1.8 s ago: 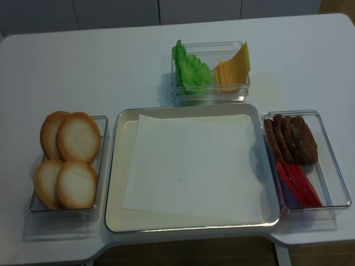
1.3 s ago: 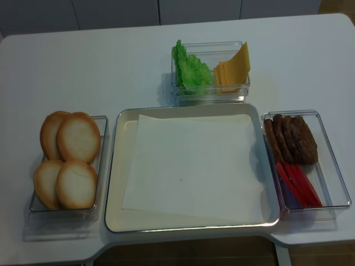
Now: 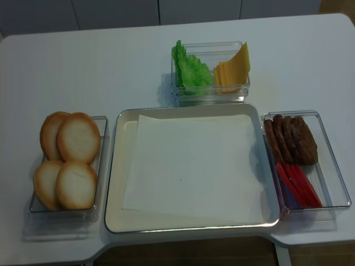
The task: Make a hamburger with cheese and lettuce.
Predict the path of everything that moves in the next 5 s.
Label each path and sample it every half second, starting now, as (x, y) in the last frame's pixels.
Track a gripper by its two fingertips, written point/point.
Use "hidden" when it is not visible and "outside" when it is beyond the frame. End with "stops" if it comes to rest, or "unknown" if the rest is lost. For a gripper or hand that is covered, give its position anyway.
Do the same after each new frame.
black robot gripper: outside outside outside (22, 115)/(9, 118) (39, 118)/(22, 115) (40, 117)/(26, 116) (49, 115)/(32, 116) (54, 123)/(38, 122) (57, 128)/(41, 127) (55, 131)/(44, 130) (52, 130)/(44, 130)

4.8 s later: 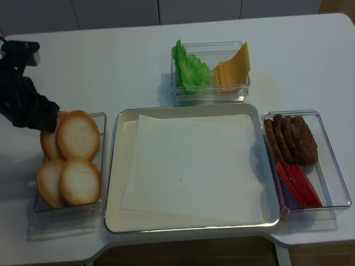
toasted bun half: (59, 137) (56, 134) (42, 122) (70, 102) (98, 82) (153, 86) (196, 120) (197, 146) (196, 152) (193, 158) (191, 162)
black robot gripper: (53, 131)/(45, 131) (50, 127)/(42, 127) (35, 116)/(27, 117) (60, 93)/(51, 96) (84, 71)/(75, 75) (139, 73)/(128, 78) (185, 109)/(175, 115) (187, 134)/(178, 140) (186, 141)/(177, 147) (184, 146)/(175, 153) (183, 148)/(173, 155)

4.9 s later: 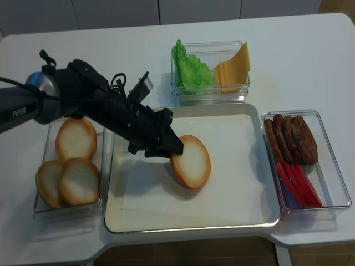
black robot gripper: (183, 150)/(173, 156) (188, 142)/(174, 152) (188, 133)/(173, 144) (181, 130)/(164, 137) (154, 109)/(136, 110) (92, 109)/(78, 113) (44, 148)/(32, 159) outside outside outside outside

